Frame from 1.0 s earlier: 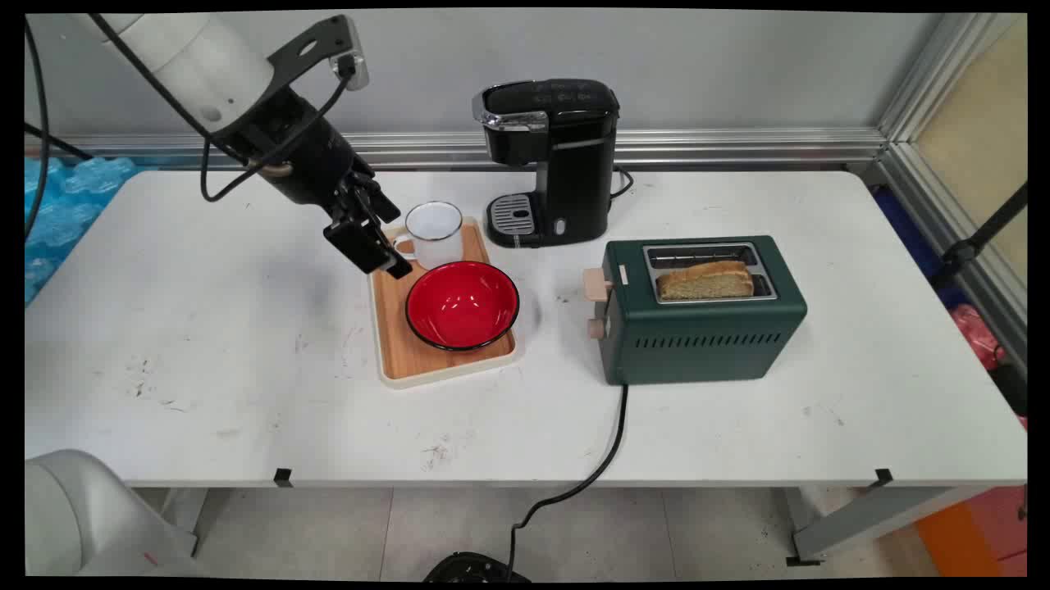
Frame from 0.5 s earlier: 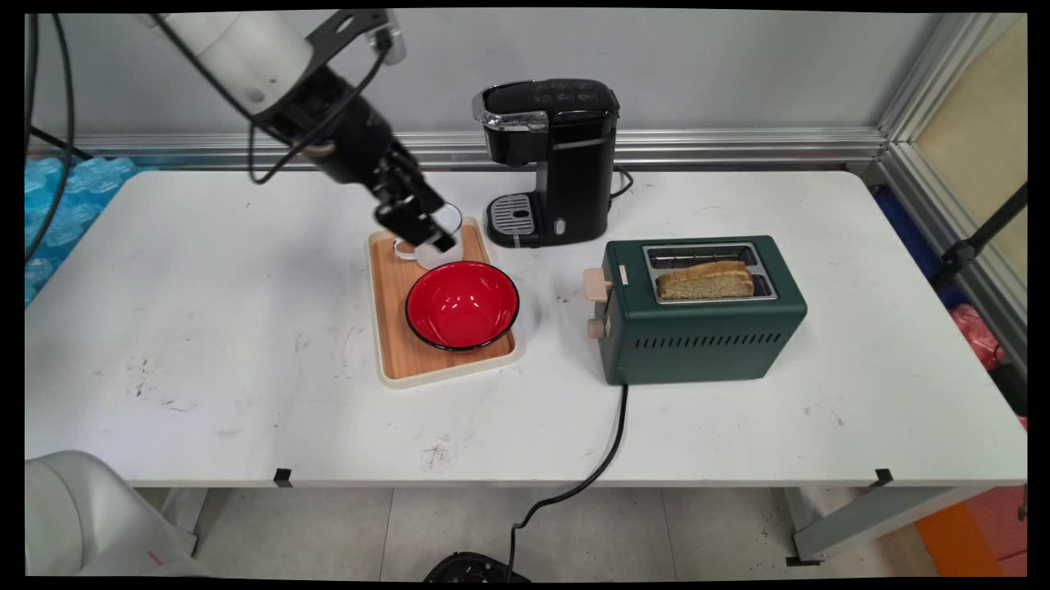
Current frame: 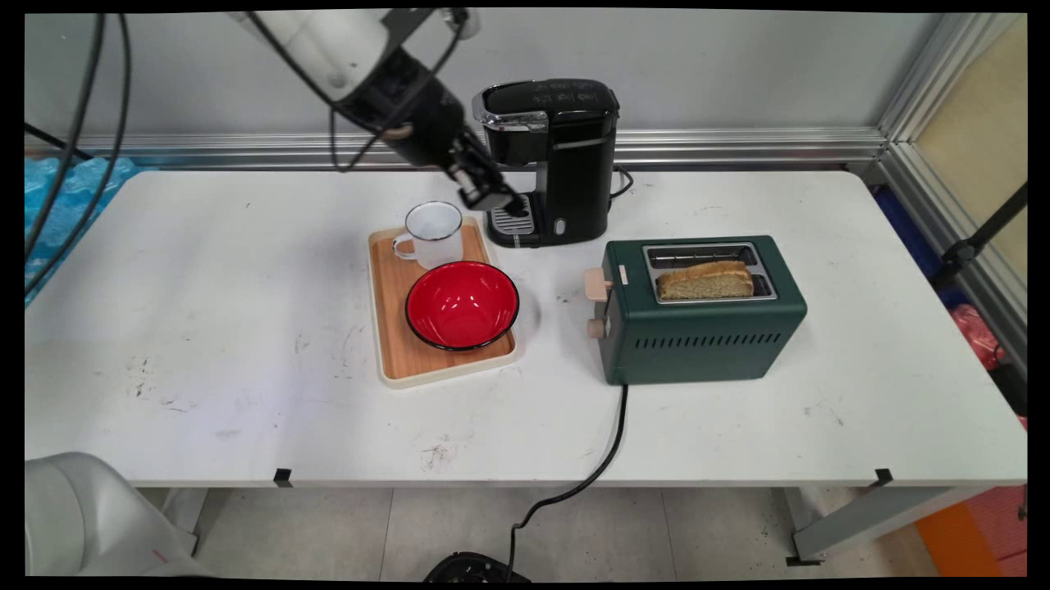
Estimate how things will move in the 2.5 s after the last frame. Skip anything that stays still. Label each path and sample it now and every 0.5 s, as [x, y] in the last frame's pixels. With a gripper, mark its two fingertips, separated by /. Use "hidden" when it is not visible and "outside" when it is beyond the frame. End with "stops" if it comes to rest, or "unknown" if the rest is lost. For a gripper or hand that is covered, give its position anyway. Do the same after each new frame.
robot gripper: [514, 203]/[518, 208] [540, 230]/[544, 231] [566, 257]/[569, 255] [585, 279]/[586, 274] [586, 288]/[587, 283] [587, 298]/[589, 293]

